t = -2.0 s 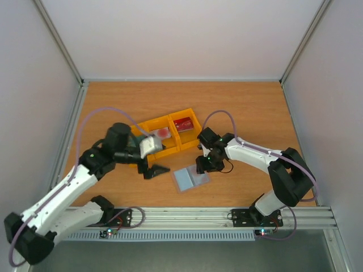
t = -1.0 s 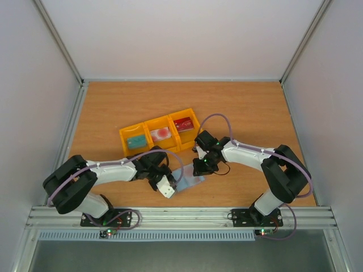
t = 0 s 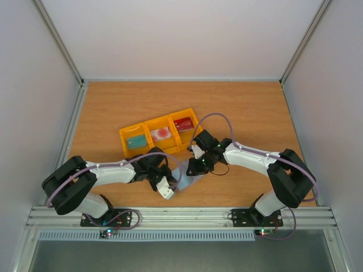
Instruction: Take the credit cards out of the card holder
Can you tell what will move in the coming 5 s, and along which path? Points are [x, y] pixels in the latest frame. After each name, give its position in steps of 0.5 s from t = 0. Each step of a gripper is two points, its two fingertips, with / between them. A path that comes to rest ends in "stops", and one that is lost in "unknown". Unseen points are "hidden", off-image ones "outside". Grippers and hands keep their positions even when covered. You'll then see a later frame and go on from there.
card holder with clear sleeves: [186, 176] [186, 176] [189, 172] [196, 161] [200, 152] [197, 150] [191, 149] [190, 151] [192, 154] [191, 153] [189, 152]
robot's left gripper: [177, 182]/[173, 187] [179, 179]/[173, 187] [181, 177]/[172, 194] [182, 147]/[186, 166] [174, 137]/[185, 146] [173, 139]/[184, 146] [177, 143]/[184, 149] [185, 154]/[185, 155] stops
robot's right gripper: [187, 175]/[190, 173] [190, 174]/[190, 174] [193, 171]/[194, 170] [203, 160]/[204, 159] [211, 156]/[212, 155] [207, 153]/[208, 152] [199, 152]/[199, 150] [202, 158]/[205, 150] [209, 160]/[210, 157] [203, 157]/[204, 153] [198, 154]/[200, 149]

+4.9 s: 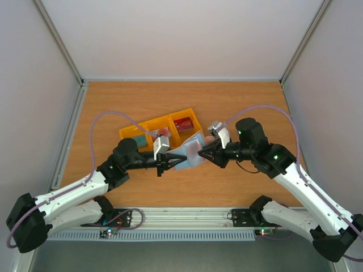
card holder with clear sleeves: [189, 151] [187, 154] [189, 154] [190, 154] [201, 148] [219, 138] [225, 139] [216, 148] [210, 149] [200, 142] [193, 135]
white card with red circles: [195, 152] [195, 155] [197, 156] [198, 158] [208, 151] [225, 138] [232, 139] [221, 152] [212, 155] [202, 147] [196, 140]
robot's left gripper: [186, 157]/[186, 157] [186, 159]/[186, 160] [186, 160]/[186, 161] [186, 160]/[186, 161] [184, 150]/[186, 162] [179, 146]/[181, 161] [211, 151]/[213, 162] [211, 150]/[213, 157] [205, 154]/[205, 158] [194, 144]/[195, 148] [189, 138]/[191, 144]
robot's right gripper: [199, 154]/[200, 150] [196, 160]/[198, 151] [205, 171]/[208, 151] [202, 159]/[204, 149] [207, 158]/[207, 156] [226, 140]/[228, 139] [232, 143]/[234, 142] [220, 153]/[222, 151] [212, 158]/[212, 156] [201, 146]/[201, 144] [197, 137]/[197, 135]

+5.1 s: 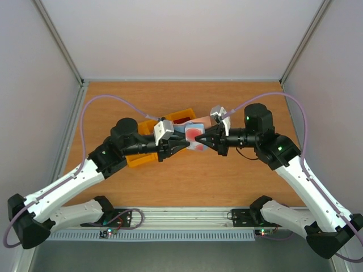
card holder with clear sleeves: [192, 133] [184, 119] [186, 124] [185, 131] [185, 136] [185, 136] [183, 147] [183, 155] stops
white card with red circles: [195, 138] [193, 120] [193, 127] [193, 134] [193, 140] [193, 141] [189, 150] [189, 157] [187, 155] [186, 155] [182, 156]
robot's left gripper: [188, 137]/[190, 145] [175, 144]/[175, 157] [190, 139]/[192, 144] [184, 135]/[185, 140] [181, 138]/[182, 144] [186, 142]/[186, 143] [181, 149]/[181, 150] [181, 159]/[181, 159] [179, 156]/[179, 156] [178, 155]/[178, 155] [174, 156]/[174, 156]
robot's right gripper: [196, 137]/[196, 135] [194, 121]/[194, 119] [194, 128]/[194, 126] [192, 138]/[192, 136] [194, 140]/[194, 137] [195, 141]/[195, 139] [194, 147]/[194, 145] [196, 156]/[196, 155] [196, 153]/[197, 150] [198, 152]/[198, 151] [200, 153]/[200, 152]

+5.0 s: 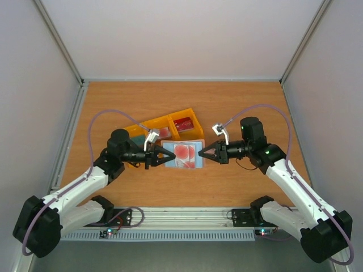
card holder with clear sleeves: [183, 154] [181, 152] [178, 151] [178, 155] [180, 159] [183, 162] [185, 165] [184, 167] [178, 167] [176, 166] [177, 164]
white card with red circles: [182, 156] [182, 154] [184, 152] [185, 156] [185, 160] [186, 163] [187, 166] [186, 168] [182, 169] stops
robot's left gripper: [174, 156]/[174, 156] [176, 155]/[176, 155] [178, 154]/[178, 154] [178, 158]/[178, 158] [179, 160]/[179, 160] [176, 163]/[176, 163] [180, 172]/[181, 174] [181, 167]/[181, 170] [176, 169]/[176, 169] [175, 168]/[175, 170] [174, 166]/[174, 171]
robot's right gripper: [200, 153]/[200, 152] [199, 152]/[199, 150] [193, 152]/[193, 150] [193, 154]/[194, 149] [191, 154]/[191, 153] [196, 161]/[196, 160] [194, 162]/[194, 162] [191, 165]/[191, 164] [186, 168]/[185, 163] [183, 170]/[183, 170] [184, 169]/[184, 169]

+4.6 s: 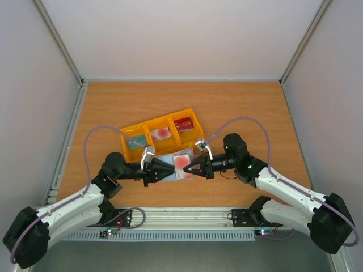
card holder with clear sleeves: [175, 165] [178, 164] [177, 163] [176, 163] [176, 163] [177, 161] [191, 167] [204, 178] [203, 185] stops
white card with red circles: [182, 167] [182, 166] [181, 167] [180, 167] [179, 167] [179, 165] [176, 162] [174, 159] [174, 157] [174, 154] [175, 164]
robot's left gripper: [174, 168]/[174, 171] [174, 166]/[175, 170] [175, 170]/[175, 170] [175, 171]/[175, 171] [175, 171]/[175, 171] [174, 170]/[174, 170] [172, 169]/[172, 169] [169, 163]/[169, 163] [169, 162]/[169, 162] [169, 158]/[169, 158] [169, 168]/[169, 168]
robot's right gripper: [184, 169]/[184, 168] [184, 169]/[184, 168] [182, 169]/[182, 168] [187, 172]/[187, 169] [190, 171]/[189, 166] [192, 168]/[192, 168] [199, 165]/[199, 164] [204, 174]/[204, 173] [200, 181]/[201, 181] [204, 176]/[206, 175] [201, 164]/[207, 144]

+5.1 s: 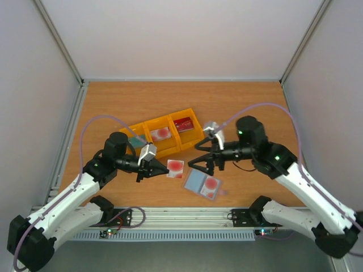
card holder with clear sleeves: [202, 184] [202, 184] [202, 184] [202, 184] [202, 184] [202, 184] [202, 184] [202, 184] [202, 184] [202, 183] [195, 179]
white card with red circles: [175, 169] [175, 165] [174, 146] [165, 131] [160, 133] stops
robot's left gripper: [168, 170]/[168, 170] [168, 173]/[168, 173] [160, 150]/[166, 167] [109, 133]/[132, 136] [107, 135]/[130, 138] [108, 135]/[131, 138] [110, 136]/[132, 140] [121, 138]/[140, 145] [162, 163]/[174, 170] [175, 174]/[189, 175] [185, 183]/[196, 184]
robot's right gripper: [190, 168]/[194, 143] [180, 169]/[180, 161] [179, 152]/[179, 151] [168, 124]/[169, 124] [160, 129]/[161, 129] [158, 131]/[164, 131] [154, 126]/[169, 125] [190, 137]/[209, 129] [214, 183]/[233, 177] [208, 189]/[224, 184] [203, 183]/[217, 181]

